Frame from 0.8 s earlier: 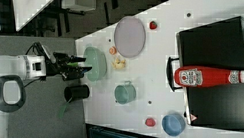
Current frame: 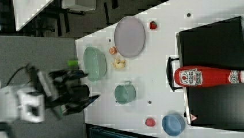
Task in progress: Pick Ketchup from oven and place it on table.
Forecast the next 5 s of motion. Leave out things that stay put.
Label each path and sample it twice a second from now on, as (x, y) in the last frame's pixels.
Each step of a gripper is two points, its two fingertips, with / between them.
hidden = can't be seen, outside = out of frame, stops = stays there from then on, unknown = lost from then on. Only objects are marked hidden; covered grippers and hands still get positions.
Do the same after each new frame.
red ketchup bottle: (209, 77) (209, 77) (209, 77) (211, 76) (202, 73) (138, 59) (106, 52) (123, 59) (139, 66) (143, 66) (148, 66)
black robot gripper: (88, 74)/(100, 95) (138, 69)/(146, 94) (183, 63)/(187, 93) (186, 66)/(190, 91) (179, 66)/(184, 88) (121, 57)/(132, 77) (94, 55)/(108, 72) (112, 62)/(124, 76) (130, 69)/(140, 80) (119, 62)/(128, 73) (107, 54)/(117, 67)

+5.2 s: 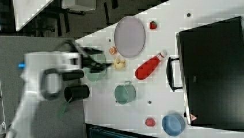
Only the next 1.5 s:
black robot gripper: (103, 51)/(112, 64) (96, 55)/(105, 68) (90, 58)/(98, 73) (84, 60)/(92, 77)

